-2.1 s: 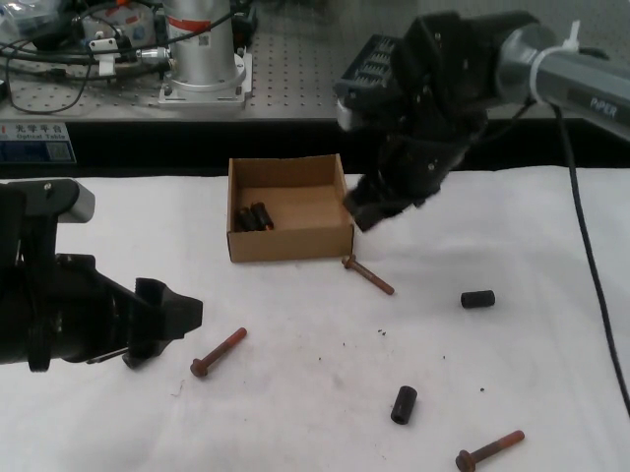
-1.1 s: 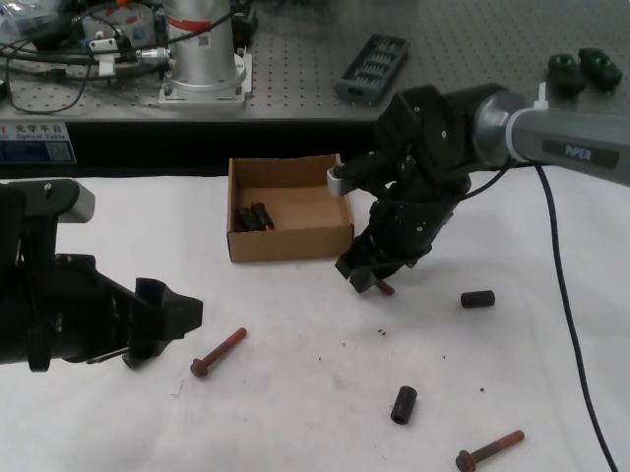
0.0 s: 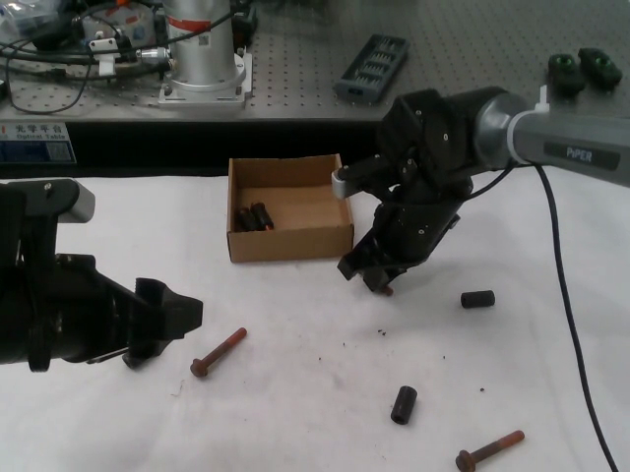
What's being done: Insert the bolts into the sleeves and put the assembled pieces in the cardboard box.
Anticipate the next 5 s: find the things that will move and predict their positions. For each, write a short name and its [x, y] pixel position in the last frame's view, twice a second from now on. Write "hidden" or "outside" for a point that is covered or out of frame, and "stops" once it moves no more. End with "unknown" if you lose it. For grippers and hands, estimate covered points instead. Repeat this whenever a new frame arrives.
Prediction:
rusty bolt: [367, 274] [370, 288] [331, 339] [270, 380] [245, 404] [245, 413] stops
robot's left gripper: [155, 313] [155, 313] [150, 312] [30, 330] [15, 339] [27, 352] [75, 326] [190, 349] [193, 352] [191, 365] [191, 365]
robot's right gripper: [380, 274] [380, 293] [337, 345] [272, 386] [254, 392] [273, 382] [339, 341] [408, 364] [416, 374] [412, 397] [404, 386]

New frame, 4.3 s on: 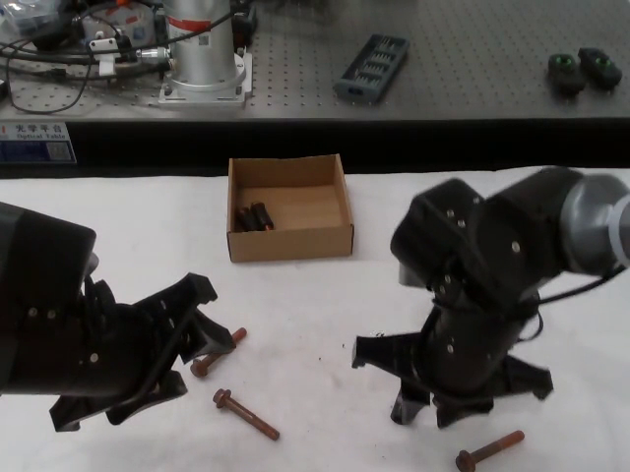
black sleeve: [404, 405] [404, 405] [404, 405] [404, 405] hidden hidden [468, 285] [468, 283] stops
robot's left gripper: [193, 360] [191, 365] [191, 366] [193, 367] [187, 360] [205, 402] [230, 396] [224, 420] [226, 419] [242, 417] [253, 399]
robot's right gripper: [427, 411] [406, 390] [400, 406] [402, 407] [429, 351] [480, 309] [480, 292] [479, 290] stops

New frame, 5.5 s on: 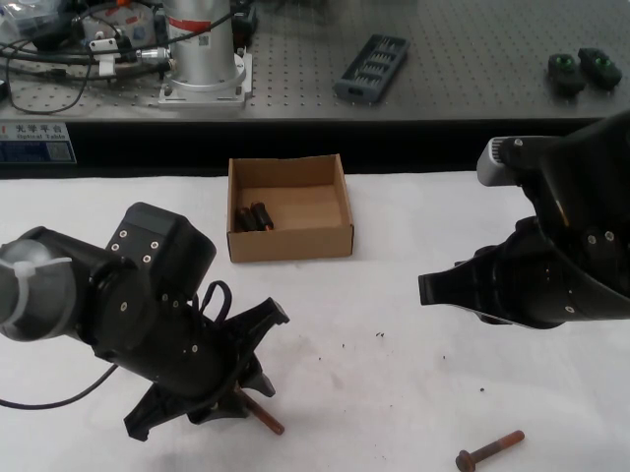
rusty bolt: [254, 407] [258, 408] [261, 408] [265, 409] [212, 412] [172, 416] [182, 426] stops
black sleeve: [466, 278] [466, 278] [466, 278] [466, 278] [440, 314] [420, 341] stops
robot's left gripper: [247, 395] [240, 393] [244, 403] [253, 397] [190, 379] [168, 399] [168, 409] [167, 410] [175, 399] [177, 416] [189, 374]
robot's right gripper: [477, 286] [477, 286] [477, 286] [477, 286] [444, 340] [429, 345] stops

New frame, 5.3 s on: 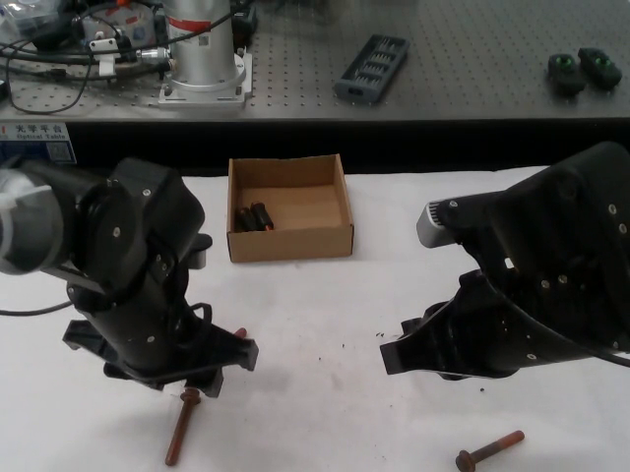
rusty bolt: [182, 426] [182, 426] [178, 426] [210, 416] [222, 214] [244, 186] [265, 157] [274, 128] [250, 112] [255, 146] [268, 148]
black sleeve: [416, 338] [416, 338] [416, 338] [415, 338] [320, 322] [308, 295] [295, 269] [287, 247] [297, 242] [294, 241] [284, 250]
robot's left gripper: [185, 379] [180, 410] [177, 413] [207, 405] [216, 208] [228, 132] [227, 128] [263, 125] [236, 99] [241, 136] [253, 137]
robot's right gripper: [427, 342] [427, 342] [427, 342] [426, 343] [329, 325] [286, 308] [301, 257] [303, 255] [311, 259] [309, 247] [297, 260]

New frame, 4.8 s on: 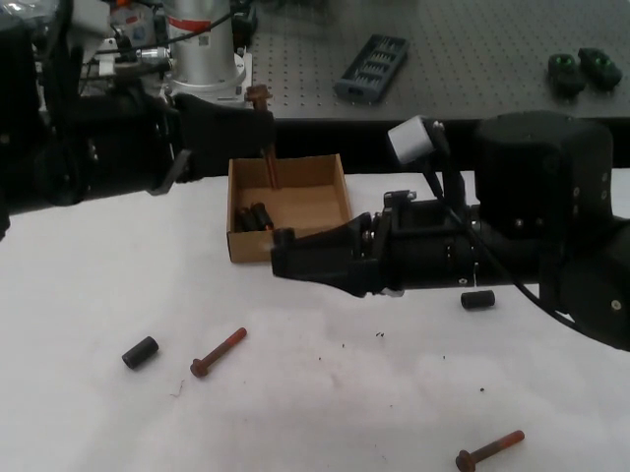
rusty bolt: [266, 137] [272, 165] [272, 175] [271, 200] [270, 207] [269, 242] [291, 253] [298, 147] [296, 163] [289, 184] [276, 213]
black sleeve: [285, 249] [282, 252] [280, 244] [277, 250] [276, 257] [275, 265] [290, 239] [297, 136] [295, 153] [289, 177] [275, 208]
robot's left gripper: [246, 130] [256, 152] [255, 167] [257, 192] [259, 203] [256, 236] [234, 240] [128, 244] [83, 304] [58, 328] [62, 326]
robot's right gripper: [300, 255] [297, 260] [295, 252] [293, 255] [291, 262] [291, 268] [312, 235] [303, 146] [289, 166] [300, 171] [327, 153]

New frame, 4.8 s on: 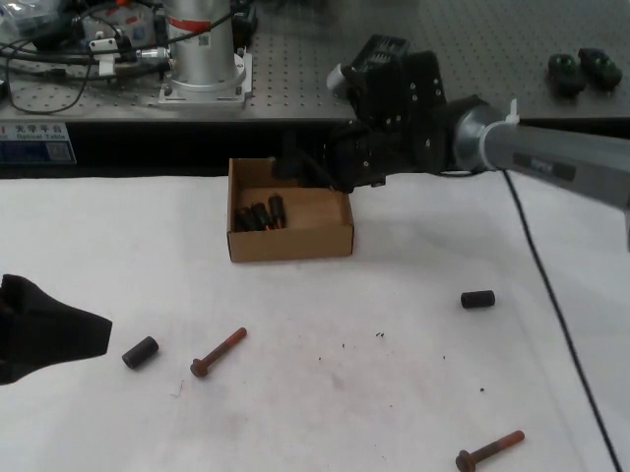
rusty bolt: [489, 450] [489, 450] [489, 450] [489, 450] [489, 450] [489, 450] [457, 436] [424, 421] [344, 400] [286, 430] [271, 444]
robot's left gripper: [61, 331] [76, 299] [127, 322] [137, 327] [137, 327] [137, 327] [137, 328] [137, 330] [81, 305] [47, 295] [46, 297]
robot's right gripper: [295, 168] [418, 209] [515, 363] [504, 441] [488, 428] [499, 454] [488, 458] [479, 454] [340, 351] [293, 414] [288, 369]

